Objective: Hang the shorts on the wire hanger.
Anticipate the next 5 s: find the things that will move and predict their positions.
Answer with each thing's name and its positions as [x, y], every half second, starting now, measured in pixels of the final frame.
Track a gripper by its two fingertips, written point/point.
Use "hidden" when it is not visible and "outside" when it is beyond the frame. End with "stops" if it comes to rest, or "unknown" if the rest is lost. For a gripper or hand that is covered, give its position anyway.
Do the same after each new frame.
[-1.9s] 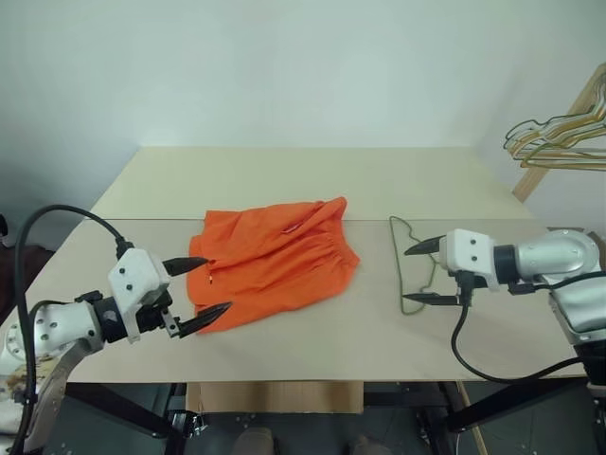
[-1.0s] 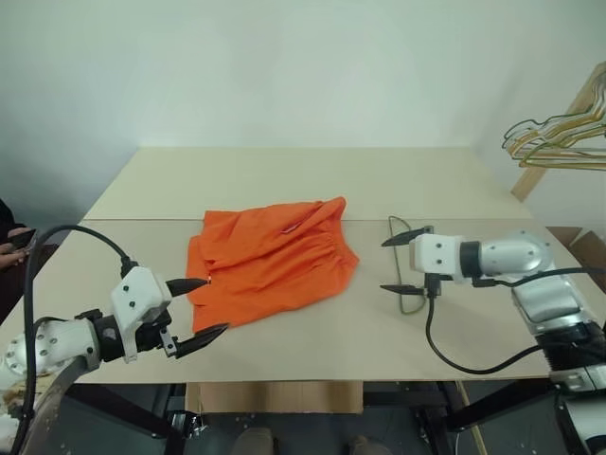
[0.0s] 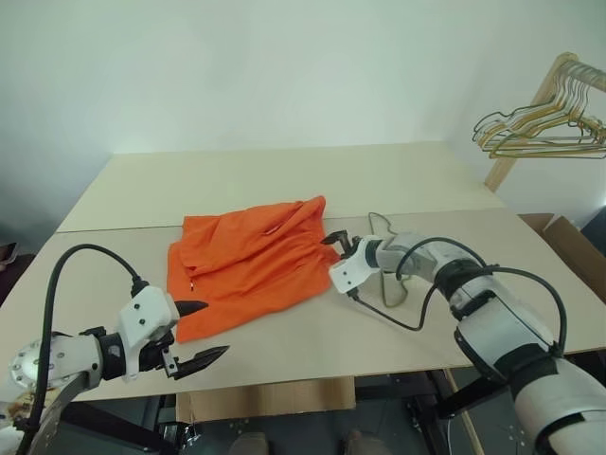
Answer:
orange shorts: [249, 267] [248, 268] [246, 268] [252, 268] [254, 279] [265, 248] [264, 135] [263, 204] [266, 270] [268, 297] [268, 297]
left gripper: [209, 304]/[230, 346] [203, 308]/[218, 349] [196, 312]/[206, 352] [201, 317]/[205, 327] [180, 334]/[183, 337] [206, 214]/[208, 218] [156, 114]/[158, 119] [173, 239]/[174, 244] [172, 351]/[172, 356] [172, 378]/[174, 396] [171, 328]/[176, 377]
right gripper: [320, 242]/[333, 269] [324, 254]/[332, 269] [328, 266]/[330, 269] [329, 272]/[330, 275] [341, 295]/[343, 300] [332, 225]/[333, 229] [363, 117]/[363, 122] [357, 215]/[357, 219] [366, 288]/[367, 293] [375, 295]/[371, 305] [389, 235]/[371, 259]

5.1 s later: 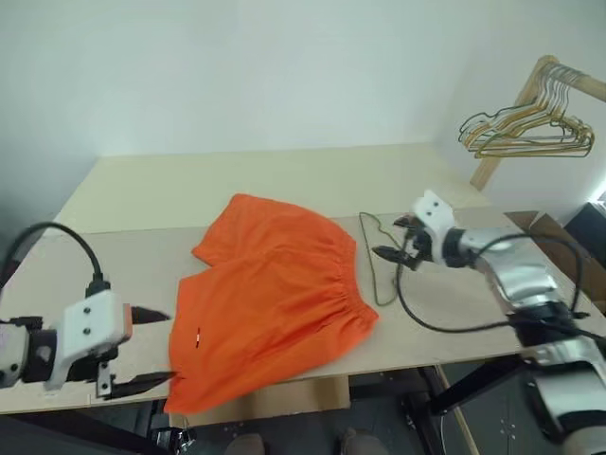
green wire hanger: [389, 258] [391, 257] [391, 257] [382, 250] [341, 213] [300, 176] [284, 165] [276, 171] [266, 160] [276, 177] [279, 188]
left gripper: [171, 318]/[177, 373] [211, 296]/[220, 352] [229, 294]/[239, 349] [242, 281]/[251, 332] [247, 231]/[254, 262] [252, 181]/[256, 192] [249, 161]/[251, 164] [245, 160]/[247, 163] [210, 152]/[213, 155] [217, 163]/[220, 168] [223, 172]/[225, 176]
right gripper: [392, 223]/[371, 249] [384, 240]/[368, 254] [377, 260]/[369, 267] [367, 268]/[365, 271] [341, 248]/[338, 251] [314, 228]/[312, 232] [304, 221]/[301, 226] [312, 212]/[294, 236] [359, 255]/[356, 269] [328, 268]/[330, 283] [319, 278]/[321, 288]

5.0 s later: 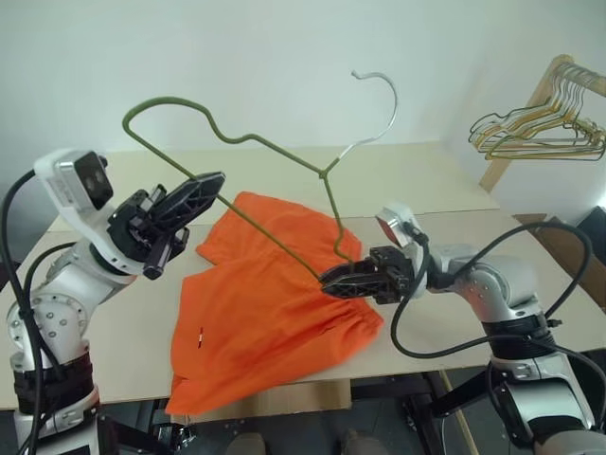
green wire hanger: [279, 188] [292, 199] [352, 200] [419, 264] [423, 290] [404, 282] [381, 271] [365, 255] [351, 249] [346, 233] [325, 222]
left gripper: [223, 172]/[225, 176] [227, 198]/[233, 206] [238, 270]/[258, 297] [249, 282]/[262, 320] [250, 288]/[262, 329] [246, 290]/[259, 329] [241, 288]/[255, 326] [241, 290]/[256, 327] [241, 293]/[257, 330] [241, 289]/[257, 326] [225, 157]/[244, 202]
right gripper: [319, 278]/[321, 288] [324, 294]/[324, 298] [367, 285]/[367, 289] [434, 322]/[434, 326] [444, 341]/[444, 344] [432, 335]/[432, 338] [413, 323]/[413, 326] [394, 300]/[394, 303] [381, 299]/[381, 301] [373, 282]/[373, 284] [360, 271]/[360, 275]

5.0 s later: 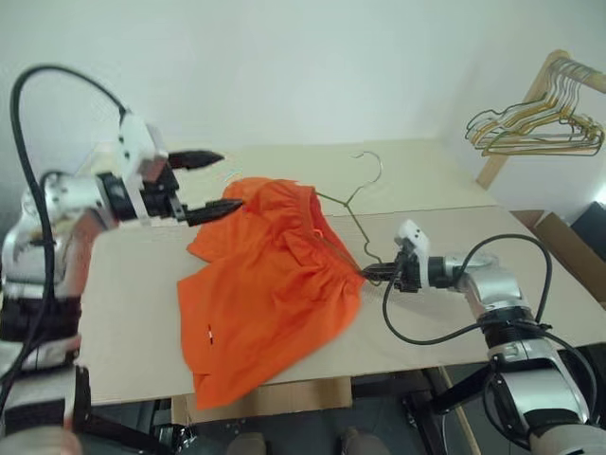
orange shorts: [266, 286] [251, 295] [245, 301] [245, 302] [246, 302] [249, 300] [240, 296] [242, 295] [245, 293] [254, 292] [266, 291]
green wire hanger: [325, 222] [293, 223] [281, 234] [278, 235] [276, 233] [276, 221] [272, 211] [270, 212] [267, 213] [264, 217] [264, 223]
left gripper: [225, 157]/[244, 202] [241, 157]/[242, 201] [251, 195]/[246, 230] [245, 211]/[243, 234] [242, 226]/[243, 229] [241, 220]/[242, 224] [237, 209]/[238, 212] [235, 210]/[236, 213] [231, 211]/[232, 214] [227, 214]/[227, 218] [224, 223]/[224, 226]
right gripper: [360, 271]/[360, 275] [337, 264]/[337, 268] [332, 266]/[332, 269] [330, 263]/[330, 266] [329, 258]/[329, 262] [362, 228]/[352, 247] [370, 281]/[364, 289] [350, 276]/[345, 282] [346, 271]/[344, 275] [347, 263]/[347, 265] [356, 246]/[356, 249]

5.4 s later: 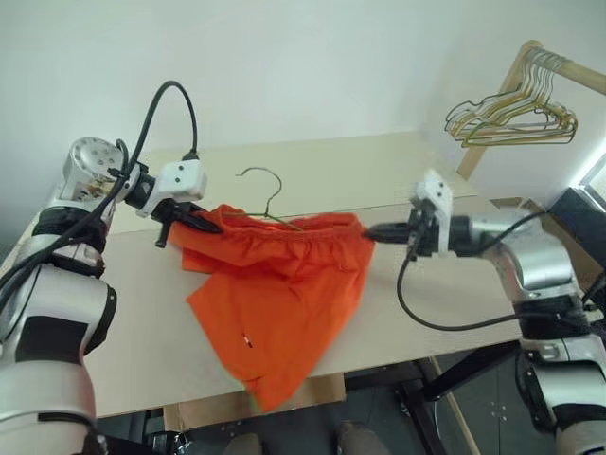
orange shorts: [276, 290] [283, 291] [293, 289] [297, 290] [300, 292] [304, 293] [319, 294] [358, 270] [411, 263] [471, 245] [508, 236]
green wire hanger: [264, 227] [271, 231] [280, 231] [286, 234] [292, 235] [298, 234] [317, 234] [376, 193] [464, 190] [555, 182] hidden
left gripper: [222, 229]/[222, 233] [229, 236]/[229, 240] [237, 239]/[237, 243] [242, 241]/[242, 244] [241, 234]/[245, 244] [238, 227]/[248, 243] [224, 209]/[229, 237] [199, 168]/[215, 205] [212, 155]/[234, 192] [214, 158]/[236, 195] [217, 163]/[238, 198]
right gripper: [363, 232]/[363, 235] [343, 223]/[343, 226] [329, 226]/[328, 230] [335, 222]/[332, 239] [338, 231]/[335, 246] [339, 244]/[338, 251] [355, 254]/[355, 258] [403, 227]/[403, 230] [466, 221]/[466, 225] [509, 200]/[509, 204] outside

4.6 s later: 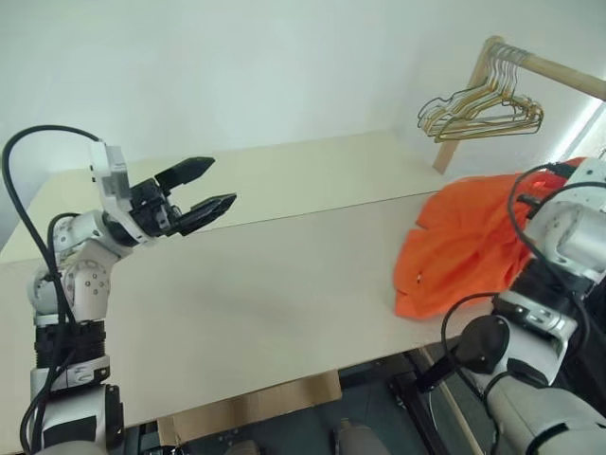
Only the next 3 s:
orange shorts: [483, 242] [511, 238] [526, 247] [540, 256] [540, 265] [540, 276] [540, 287]
left gripper: [215, 159]/[237, 195] [218, 164]/[239, 199] [220, 167]/[242, 203] [223, 171]/[244, 207] [216, 187]/[238, 223] [207, 207]/[229, 244] [199, 227]/[221, 264]
right gripper: [518, 196]/[518, 200] outside outside outside outside outside [389, 207]/[372, 241]

